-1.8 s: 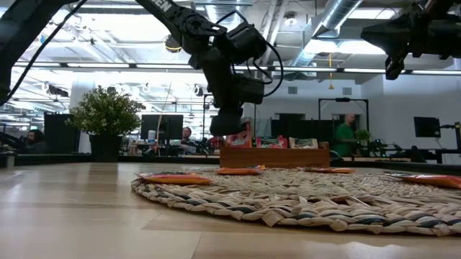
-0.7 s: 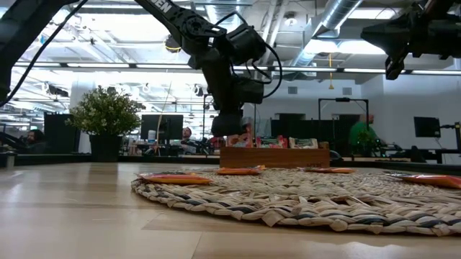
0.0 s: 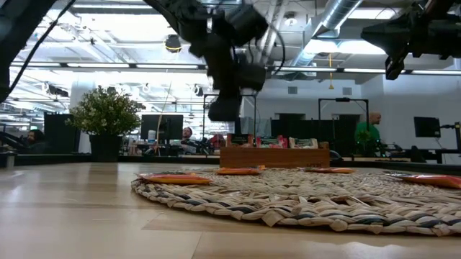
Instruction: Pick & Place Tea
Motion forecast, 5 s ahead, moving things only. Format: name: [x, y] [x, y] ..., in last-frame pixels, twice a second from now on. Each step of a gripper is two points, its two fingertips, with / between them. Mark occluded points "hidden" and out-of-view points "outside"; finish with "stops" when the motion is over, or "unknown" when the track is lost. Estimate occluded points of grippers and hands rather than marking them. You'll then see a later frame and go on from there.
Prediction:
orange tea packet: [239, 170] [239, 170] [239, 170] [239, 170] [239, 170] [240, 169] [241, 166] [242, 163] [255, 123] [236, 123] [237, 131]
robot's left gripper: [239, 103]/[238, 110] [268, 56]/[271, 57] [258, 80]/[260, 77] [256, 121]/[258, 118] [247, 150]/[246, 149] [247, 163]/[245, 164] [243, 175]/[241, 176] [245, 166]/[245, 166] [255, 111]/[255, 111] [237, 113]/[237, 113] [243, 116]/[243, 116]
robot's right gripper: [361, 33]/[360, 36] [362, 32]/[360, 35] [361, 33]/[360, 36] [361, 37]/[360, 40] [361, 39]/[360, 42] [361, 42]/[360, 45] stops

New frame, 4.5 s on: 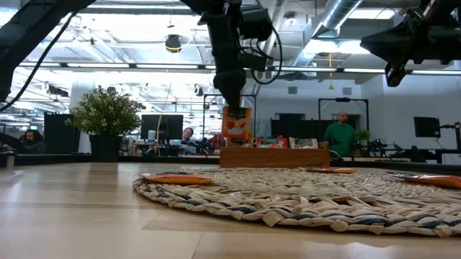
orange tea packet: [236, 123] [237, 131] [238, 139] [238, 147] [239, 149] stops
robot's left gripper: [237, 113]/[237, 113] [243, 116]/[243, 116] [240, 123]/[240, 123] [239, 139]/[239, 139] [242, 138]/[242, 138] [242, 137]/[241, 138] [236, 111]/[236, 115] [217, 69]/[221, 59] [194, 123]/[199, 116] [181, 150]/[188, 145] [181, 156]/[187, 152]

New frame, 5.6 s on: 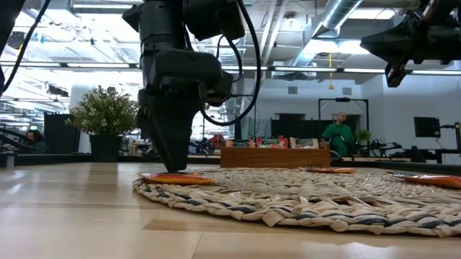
orange tea packet: [177, 178] [177, 178] [179, 176] [177, 173] [182, 172] [182, 164] [181, 158] stops
robot's left gripper: [175, 172]/[182, 170] [175, 172]/[180, 171] [165, 185]/[170, 186] [161, 186]/[164, 187] [171, 175]/[171, 175] [172, 156]/[172, 156] [193, 97]/[193, 97] [217, 64]/[217, 64] [213, 70]/[213, 70] [209, 73]/[208, 70] [201, 89]/[201, 80]

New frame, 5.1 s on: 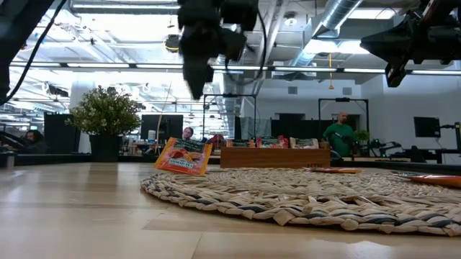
orange tea packet: [183, 156] [183, 156] [183, 156] [183, 156] [183, 158] [182, 158] [189, 152] [209, 137] [229, 122] [241, 117] [240, 128]
robot's left gripper: [195, 99]/[194, 90] [192, 131]/[191, 123] [194, 137]/[192, 128] [192, 150]/[191, 142] [190, 152]/[189, 144] [190, 150]/[190, 150] [194, 135]/[194, 135] [216, 94]/[216, 94] [240, 85]/[240, 85] [240, 107]/[240, 107] [242, 108]/[242, 108]

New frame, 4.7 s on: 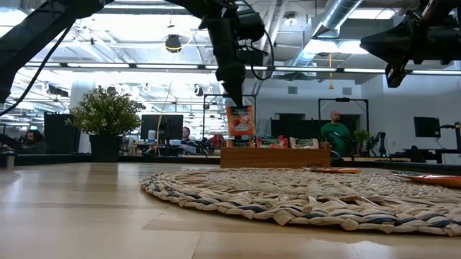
orange tea packet: [241, 120] [240, 133] [240, 144] [240, 149] [241, 152] stops
robot's left gripper: [241, 107]/[241, 107] [241, 114]/[241, 114] [241, 133]/[241, 133] [243, 136]/[243, 136] [241, 136]/[240, 136] [242, 104]/[241, 104] [322, 70]/[327, 60] [314, 128]/[322, 123] [311, 147]/[321, 145] [315, 145]/[329, 141] [305, 166]/[319, 165]

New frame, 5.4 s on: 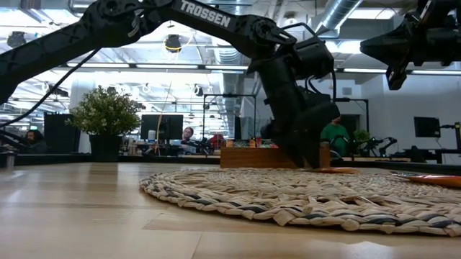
orange tea packet: [332, 170] [328, 170] [321, 168] [311, 166] [305, 168] [303, 169] [303, 169] [303, 169] [303, 169] [304, 168] [301, 165]
robot's left gripper: [304, 167]/[316, 168] [304, 166]/[313, 168] [308, 166]/[308, 166] [301, 160]/[301, 160] [291, 117]/[291, 117] [293, 103]/[293, 103] [303, 137]/[303, 137] [299, 143]/[306, 142] [292, 161]/[300, 162] [287, 173]/[295, 175] [291, 173]/[293, 173]

